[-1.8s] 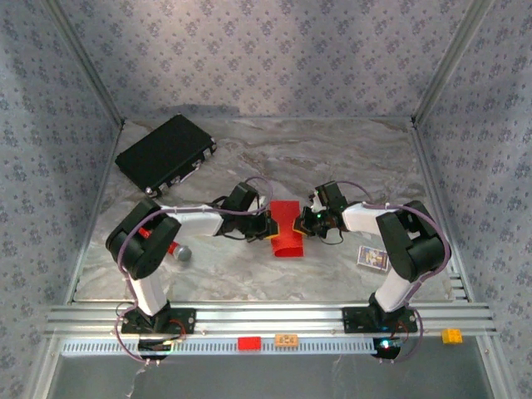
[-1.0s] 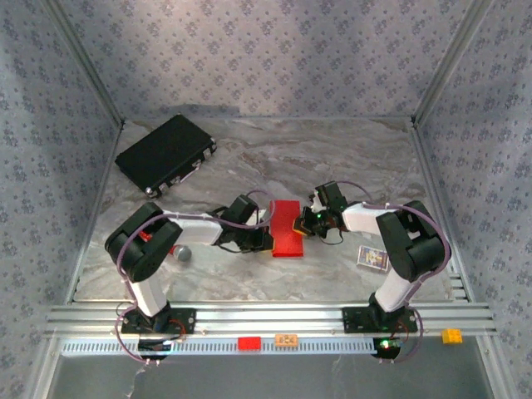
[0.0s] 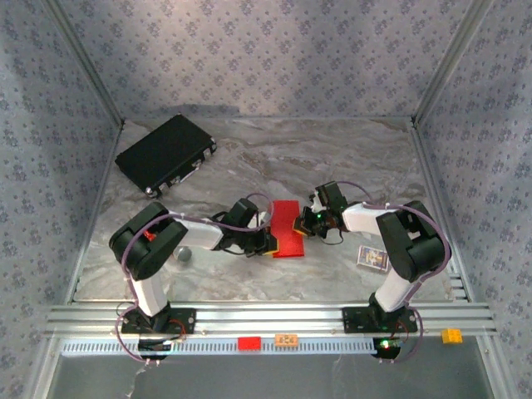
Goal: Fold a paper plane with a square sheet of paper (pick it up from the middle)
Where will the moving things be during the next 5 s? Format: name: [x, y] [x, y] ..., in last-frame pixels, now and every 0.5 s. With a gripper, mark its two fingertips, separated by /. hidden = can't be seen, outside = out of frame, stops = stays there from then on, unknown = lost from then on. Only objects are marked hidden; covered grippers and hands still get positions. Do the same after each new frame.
robot's left gripper: [278, 250]/[278, 250] [273, 261]/[273, 261] [269, 227]/[269, 227] [277, 220]/[277, 220] [275, 218]/[275, 218] [277, 211]/[277, 210] stops
robot's right gripper: [295, 229]/[296, 229] [295, 229]/[295, 230] [295, 229]/[295, 229] [295, 229]/[295, 229] [295, 229]/[295, 230] [295, 229]/[295, 229] [300, 226]/[305, 229] [302, 253]/[308, 257] [299, 251]/[305, 256] [297, 243]/[303, 248] [296, 235]/[300, 240]

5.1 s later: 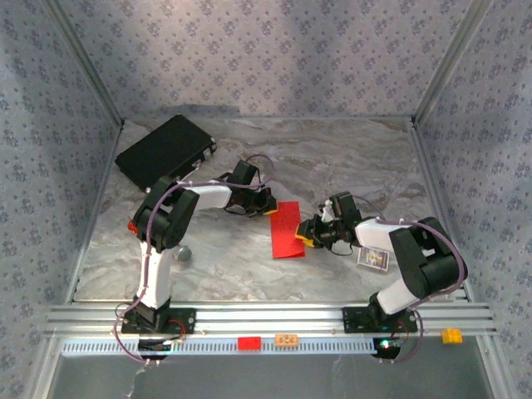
robot's left gripper: [277, 210]/[277, 210] [276, 210]/[277, 210] [268, 200]/[279, 196] [272, 215]/[283, 215] [289, 239]/[302, 250] [291, 241]/[303, 258] [292, 239]/[301, 252] [295, 244]/[296, 246] [294, 241]/[294, 241] [302, 245]/[302, 245] [295, 245]/[296, 245]
robot's right gripper: [296, 234]/[300, 238] [297, 234]/[298, 235] [299, 232]/[300, 233] [296, 225]/[298, 227] [296, 224]/[298, 226] [297, 225]/[298, 226] [297, 225]/[298, 227] [297, 225]/[298, 227] [311, 218]/[315, 222] [317, 230]/[319, 232] [304, 241]/[305, 241]

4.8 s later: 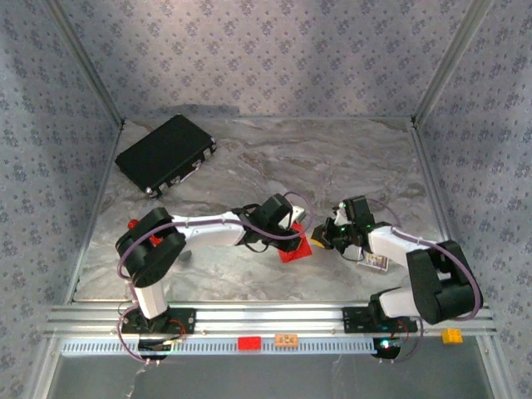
robot's left gripper: [298, 244]/[298, 244] [293, 244]/[296, 245] [294, 241]/[297, 242] [294, 239]/[294, 240] [292, 239]/[294, 239] stops
robot's right gripper: [310, 238]/[311, 239] [302, 238]/[302, 239] [301, 238]/[301, 239] [300, 239]/[301, 239] [296, 243]/[296, 243] stops

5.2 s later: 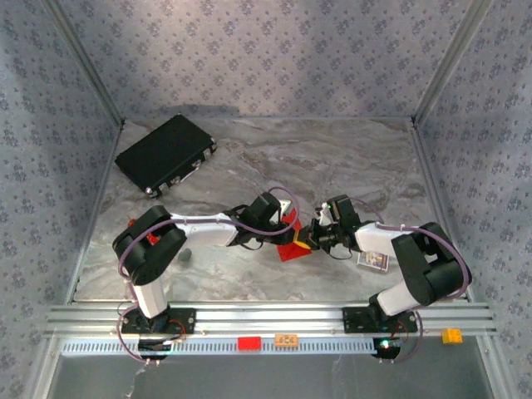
robot's left gripper: [290, 236]/[293, 237] [291, 236]/[292, 237] [289, 236]/[289, 236] [286, 234]/[286, 234] [285, 235]/[285, 235] [283, 237]/[283, 237] [283, 237]/[283, 237] stops

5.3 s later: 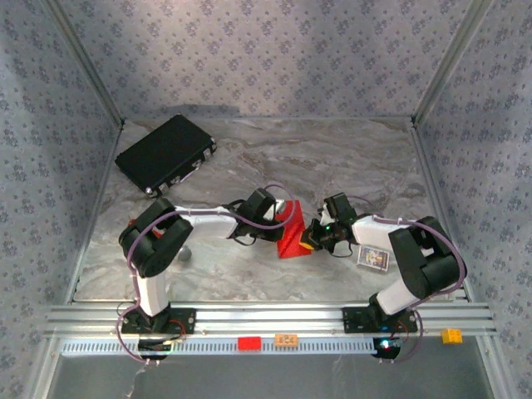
robot's right gripper: [301, 242]/[301, 243] [301, 242]/[301, 243] [301, 242]/[301, 243] [301, 242]/[301, 243] [301, 242]/[301, 243] [301, 242]/[302, 243] [301, 242]/[301, 242] [299, 235]/[300, 235] [288, 229]/[289, 229] [293, 235]/[293, 235] [295, 234]/[296, 234]

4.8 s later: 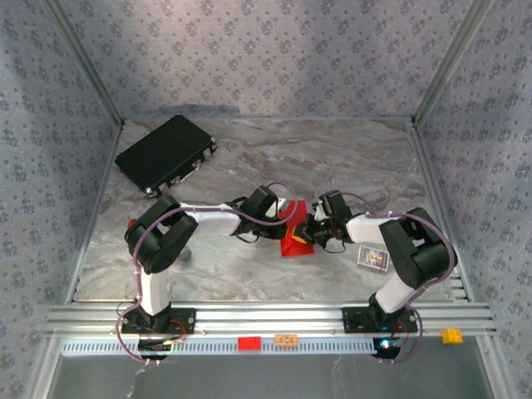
robot's left gripper: [285, 233]/[285, 233] [285, 233]/[285, 233] [285, 233]/[285, 233] [285, 233]/[285, 233] [285, 233]/[285, 233] [286, 234]/[286, 234] [286, 234]/[286, 234] [286, 233]/[286, 233] [283, 224]/[286, 224] [293, 243]/[293, 243] [293, 246]/[293, 246]
robot's right gripper: [294, 235]/[294, 235] [297, 228]/[298, 228] [302, 228]/[302, 228] [306, 225]/[307, 225] [298, 222]/[298, 222] [300, 227]/[301, 228] [296, 227]/[297, 227] [294, 233]/[294, 234] stops

